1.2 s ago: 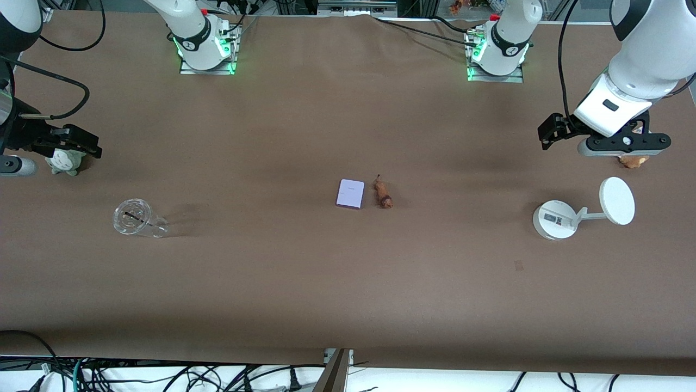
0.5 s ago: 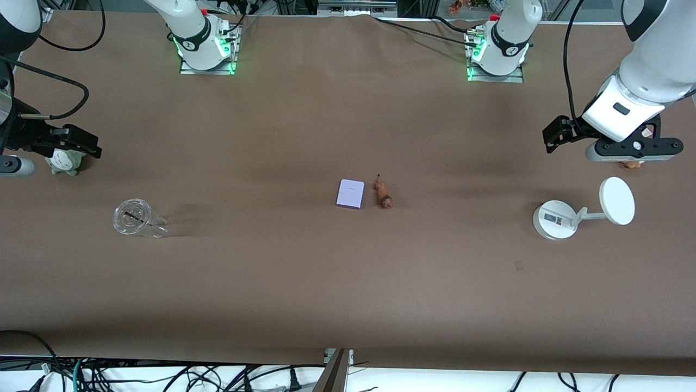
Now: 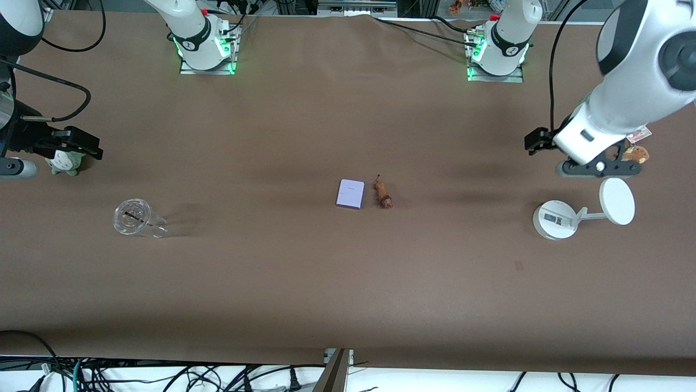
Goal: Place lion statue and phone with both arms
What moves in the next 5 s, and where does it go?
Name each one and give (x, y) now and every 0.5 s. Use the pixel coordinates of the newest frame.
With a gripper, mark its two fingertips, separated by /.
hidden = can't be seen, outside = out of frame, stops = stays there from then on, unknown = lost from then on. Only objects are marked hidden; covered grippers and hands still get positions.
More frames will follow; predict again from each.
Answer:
robot's left gripper: (531, 151)/(572, 152) (475, 164)/(510, 165) (394, 192)/(425, 189) (373, 198)/(403, 195) (364, 193)/(389, 191) (380, 203)/(390, 202) (444, 213)/(456, 213) (493, 213)/(504, 215) (499, 215)/(510, 217) (496, 212)/(509, 215) (502, 209)/(533, 216)
robot's right gripper: (56, 155)/(99, 156) (68, 165)/(109, 166) (85, 179)/(124, 179) (130, 207)/(166, 209) (185, 215)/(218, 218) (224, 214)/(256, 220) (280, 205)/(309, 213) (327, 186)/(356, 192) (336, 183)/(363, 188) (338, 189)/(365, 193) (339, 189)/(366, 193)

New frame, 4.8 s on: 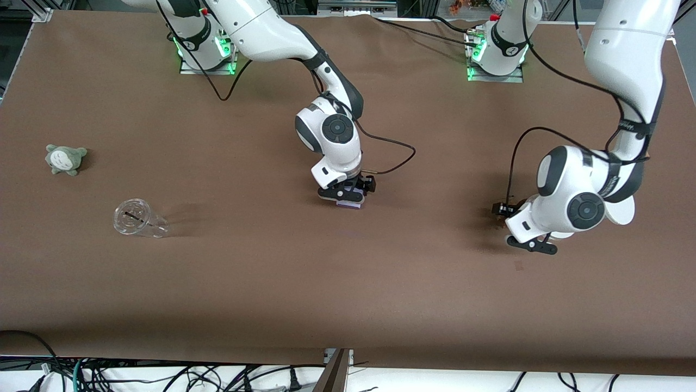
lavender folded phone: (350, 194) (350, 194) (341, 206) (298, 215) (253, 224) (211, 231) (203, 229) stops
robot's left gripper: (497, 212)/(520, 217) (518, 208)/(553, 215) (557, 177)/(603, 184) (574, 147)/(622, 152) (573, 142)/(619, 146) (572, 144)/(617, 147) (572, 144)/(617, 148) (572, 144)/(617, 147) (570, 145)/(615, 148) stops
robot's right gripper: (338, 189)/(365, 193) (340, 190)/(366, 193) (332, 201)/(356, 204) (251, 233)/(277, 232) (203, 236)/(228, 236) (198, 226)/(223, 228) (190, 224)/(217, 225) (163, 229)/(195, 230) (104, 207)/(142, 207) (67, 166)/(108, 164) (40, 125)/(85, 124)

